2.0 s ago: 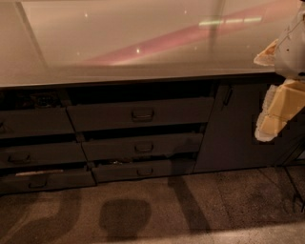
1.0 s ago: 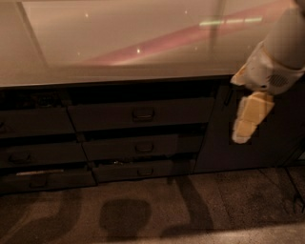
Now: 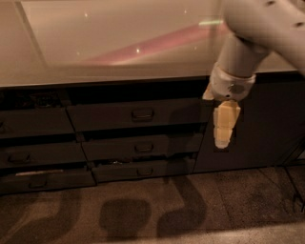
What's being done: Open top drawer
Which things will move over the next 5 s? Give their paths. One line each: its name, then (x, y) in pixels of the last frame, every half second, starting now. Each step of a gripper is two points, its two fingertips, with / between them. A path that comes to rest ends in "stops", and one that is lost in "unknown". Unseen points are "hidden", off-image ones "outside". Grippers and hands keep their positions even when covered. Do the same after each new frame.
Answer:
robot gripper: (203, 98)/(221, 147) (194, 102)/(217, 150) (184, 106)/(213, 154) (175, 109)/(206, 159) (175, 107)/(204, 161) (181, 105)/(207, 158) (189, 107)/(211, 152) (188, 104)/(210, 146) (186, 105)/(210, 148) (182, 110)/(209, 155) (182, 109)/(209, 154)

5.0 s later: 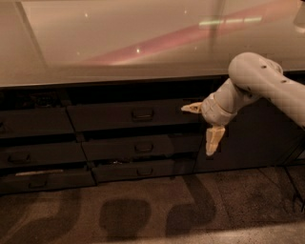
robot gripper: (182, 109)/(209, 154) (187, 94)/(210, 137) (192, 82)/(211, 124) (191, 85)/(211, 126) (191, 90)/(211, 129) (193, 91)/(213, 130) (201, 83)/(219, 127) (199, 82)/(217, 127) (202, 82)/(219, 125) (206, 82)/(221, 125) (208, 82)/(223, 125)

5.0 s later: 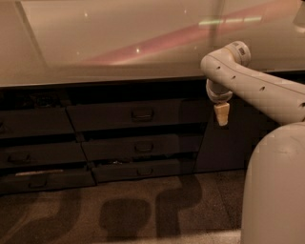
robot gripper: (208, 82)/(223, 125) (198, 85)/(215, 127) (197, 88)/(214, 130) (199, 89)/(216, 132) (201, 93)/(219, 135) (202, 96)/(220, 136) (201, 96)/(218, 135) (202, 93)/(214, 132) (199, 92)/(209, 131) (194, 93)/(203, 130) (192, 93)/(200, 130)

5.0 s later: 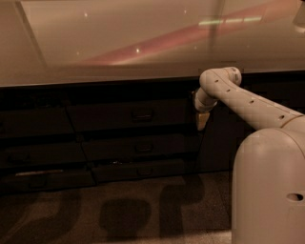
dark gray drawer: (141, 108) (141, 108) (141, 108) (141, 109) (141, 111) (141, 111) (141, 111) (141, 113) stops
robot gripper: (192, 93)/(200, 130) (190, 97)/(195, 121) (189, 99)/(194, 119) (190, 100)/(194, 120) (190, 101)/(195, 122) (190, 101)/(195, 122) (190, 101)/(195, 122) (191, 103)/(196, 124) (191, 103)/(196, 125) stops

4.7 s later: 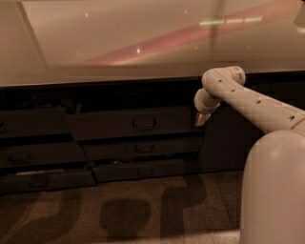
dark gray drawer: (141, 114) (141, 114) (141, 114) (141, 115) (141, 116) (141, 116) (141, 117) (141, 117) (142, 118) stops
robot gripper: (192, 104)/(197, 126) (192, 105)/(197, 127) (192, 105)/(197, 126) (192, 106)/(198, 128) (193, 106)/(198, 128) (193, 106)/(198, 127) (193, 107)/(199, 128) (193, 108)/(199, 129) (194, 109)/(200, 131) stops

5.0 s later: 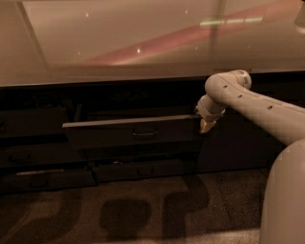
dark gray drawer: (142, 120) (142, 121) (142, 122) (142, 122) (142, 123) (142, 124) (142, 124) stops
robot gripper: (195, 112)/(201, 133) (195, 113)/(201, 134) (195, 113)/(202, 135) (195, 114)/(202, 135) (196, 115)/(203, 137) (196, 116)/(203, 138) (196, 117)/(203, 139) (196, 118)/(203, 139) (196, 118)/(203, 140) stops

